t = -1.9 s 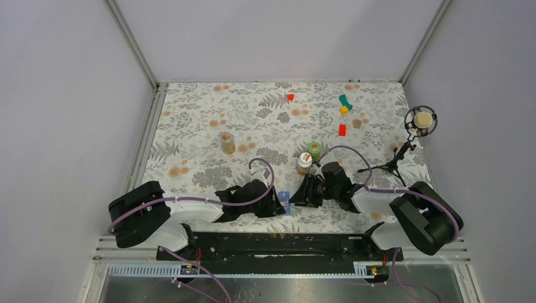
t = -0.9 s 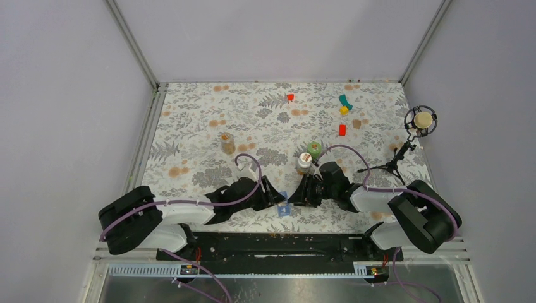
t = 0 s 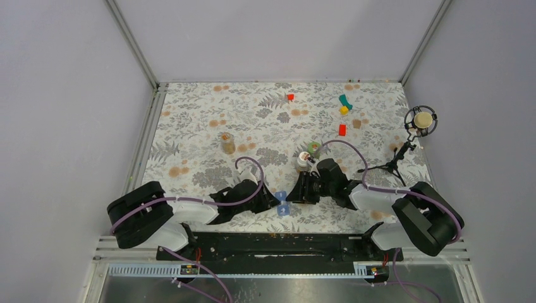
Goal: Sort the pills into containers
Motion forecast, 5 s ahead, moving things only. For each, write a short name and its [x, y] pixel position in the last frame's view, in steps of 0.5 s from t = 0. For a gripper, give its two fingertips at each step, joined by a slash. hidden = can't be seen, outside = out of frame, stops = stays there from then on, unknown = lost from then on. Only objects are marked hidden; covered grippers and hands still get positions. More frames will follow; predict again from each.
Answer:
blue pill organizer: [283, 203] [284, 202] [286, 200] [285, 200] [285, 200] [285, 200] [283, 199] [275, 194] stops
robot's left gripper: [274, 203]/[279, 202] [279, 201]/[280, 200] [273, 199]/[280, 197] [256, 180]/[270, 176] [235, 177]/[255, 172] [232, 187]/[251, 181] [233, 190]/[252, 184] [215, 175]/[235, 166] [211, 178]/[231, 169] [216, 183]/[236, 175] [224, 192]/[242, 185]
robot's right gripper: [286, 199]/[293, 200] [285, 202]/[290, 202] [286, 198]/[293, 200] [288, 191]/[301, 192] [276, 192]/[295, 186] [274, 196]/[290, 189] [276, 193]/[287, 189] [267, 187]/[277, 183] stops

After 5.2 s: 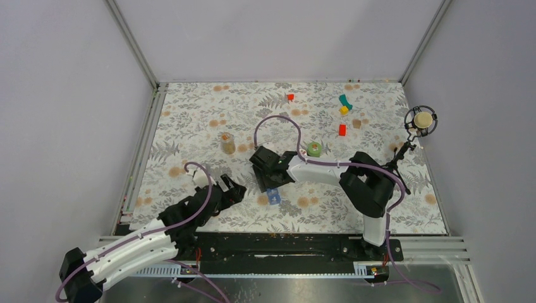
blue pill organizer: [272, 193] [270, 192] [267, 192] [264, 192] [263, 192] stops
robot's left gripper: [227, 195]/[244, 188] [246, 202]/[260, 198] [258, 195]/[267, 191] [261, 193]/[264, 191] [261, 193]/[264, 192] [259, 191]/[261, 190] [257, 194]/[259, 193] [258, 194]/[261, 193] stops
robot's right gripper: [264, 188]/[278, 183] [264, 186]/[274, 183] [260, 185]/[270, 183] [257, 185]/[266, 184] [258, 184]/[267, 184] [264, 181]/[276, 182] [260, 179]/[277, 178] [257, 179]/[275, 176] [269, 178]/[282, 175] [275, 182]/[283, 180] [273, 180]/[287, 179]

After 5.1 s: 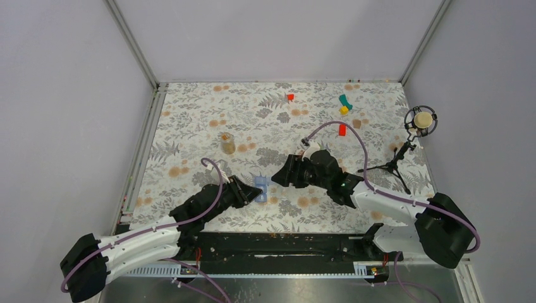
blue pill organizer: [260, 189] [262, 189] [263, 188] [267, 192] [274, 202] [278, 208] stops
clear bottle of amber pills: [227, 142] [227, 142] [227, 142] [227, 142] [227, 142] [227, 142] [227, 142] [233, 149] [245, 167] [250, 172] [250, 172]
robot's left gripper: [258, 190]/[261, 190] [260, 189]/[263, 189] [260, 189]/[263, 188] [254, 190]/[266, 187] [229, 171]/[248, 164] [214, 164]/[236, 155] [220, 139]/[239, 133] [226, 140]/[237, 137] [245, 166]/[257, 166] [231, 161]/[255, 159] [191, 156]/[214, 144]
robot's right gripper: [272, 178]/[284, 178] [270, 175]/[274, 176] [271, 177]/[273, 177] [274, 180]/[274, 180] [282, 196]/[283, 196] [277, 185]/[291, 183] [286, 179]/[303, 176] [289, 181]/[306, 178] [291, 184]/[308, 181] [282, 181]/[299, 176] [244, 176]/[262, 167]

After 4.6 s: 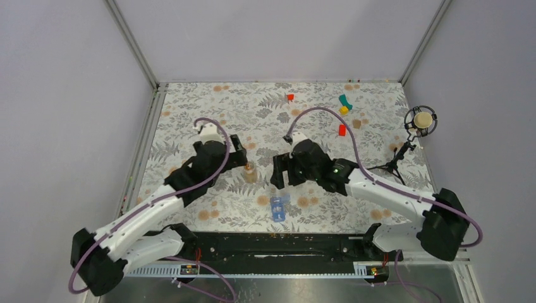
clear bottle of amber pills: [250, 172] [250, 172] [252, 171] [266, 167] [277, 173] [277, 185] [274, 184] [273, 180] [273, 168] stops
robot's left gripper: [220, 154]/[244, 150] [187, 158]/[210, 147] [189, 163]/[212, 152] [219, 162]/[243, 161] [265, 171]/[278, 187] [278, 183]/[282, 194] [280, 184]/[282, 195] [279, 181]/[282, 191] [278, 171]/[284, 179] stops
robot's right gripper: [271, 181]/[289, 174] [241, 173]/[258, 164] [246, 167]/[255, 162] [262, 164]/[271, 158] [276, 170]/[283, 163] [278, 177]/[283, 171] [275, 175]/[280, 169] [273, 166]/[286, 160] [267, 153]/[279, 151] [268, 156]/[277, 153] [269, 158]/[275, 155]

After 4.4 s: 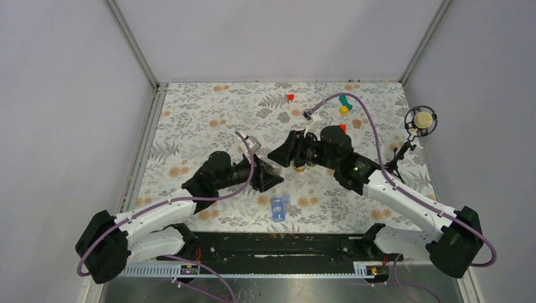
clear bottle of amber pills: [273, 168] [272, 169] [271, 169] [270, 169] [268, 167] [268, 166] [271, 163] [268, 159] [270, 161] [271, 159] [271, 156]
robot's left gripper: [277, 170]/[283, 177] [276, 170]/[283, 178] [276, 179]/[277, 190] [271, 169]/[276, 179] [270, 167]/[275, 176] [272, 171]/[277, 181] [274, 168]/[278, 179] [272, 161]/[278, 170] [273, 162]/[279, 172] [278, 167]/[280, 178] [274, 156]/[279, 166]
robot's right gripper: [268, 155]/[277, 153] [269, 157]/[276, 154] [276, 171]/[276, 164] [274, 150]/[285, 147] [268, 153]/[277, 152] [274, 162]/[276, 156] [277, 154]/[284, 146] [270, 145]/[280, 145] [274, 150]/[280, 147] [281, 164]/[285, 146] [273, 145]/[284, 144]

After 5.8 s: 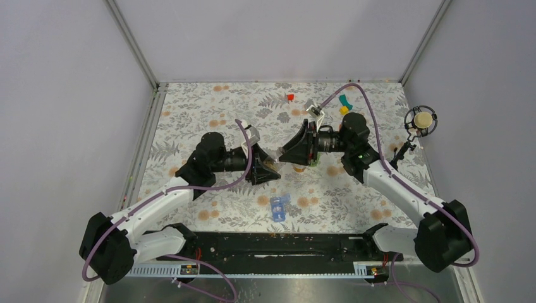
robot's right gripper: [279, 158]/[279, 152] [276, 145]/[286, 140] [276, 144]/[281, 143] [282, 166]/[285, 156] [274, 149]/[286, 145] [275, 149]/[280, 148] [279, 164]/[282, 157] [274, 155]/[285, 147] [271, 147]/[278, 146] [279, 154]/[283, 150] [289, 144]/[295, 140]

